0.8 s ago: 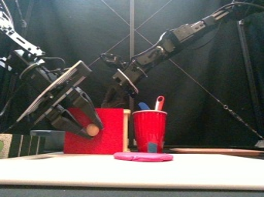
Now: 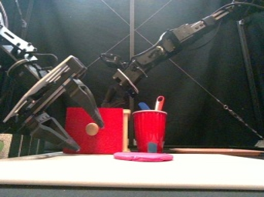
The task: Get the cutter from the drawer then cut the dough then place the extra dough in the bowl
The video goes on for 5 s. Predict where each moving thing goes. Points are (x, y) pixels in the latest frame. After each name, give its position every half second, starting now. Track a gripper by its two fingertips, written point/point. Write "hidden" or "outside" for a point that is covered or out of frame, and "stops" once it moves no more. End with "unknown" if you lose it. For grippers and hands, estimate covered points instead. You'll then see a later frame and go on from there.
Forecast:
round metal cutter with handle: hidden hidden hidden hidden hidden hidden hidden hidden hidden (95, 95) (125, 78)
robot's left gripper: (71, 138)/(95, 116) (69, 121)/(91, 94) (79, 73)/(81, 50) (74, 39)/(70, 30) (66, 38)/(61, 30) (66, 38)/(61, 31) (65, 39)/(61, 31) (65, 42)/(61, 35) (65, 46)/(61, 39) (65, 52)/(61, 45) (64, 55)/(61, 48)
robot's right gripper: (107, 112)/(107, 112) (107, 112)/(107, 112) (105, 109)/(105, 109) (100, 85)/(100, 85) (99, 81)/(104, 89) (97, 101)/(103, 106) (96, 109)/(102, 113) (96, 116)/(101, 118) (97, 111)/(99, 113) (96, 83)/(98, 86) (122, 57)/(122, 62)

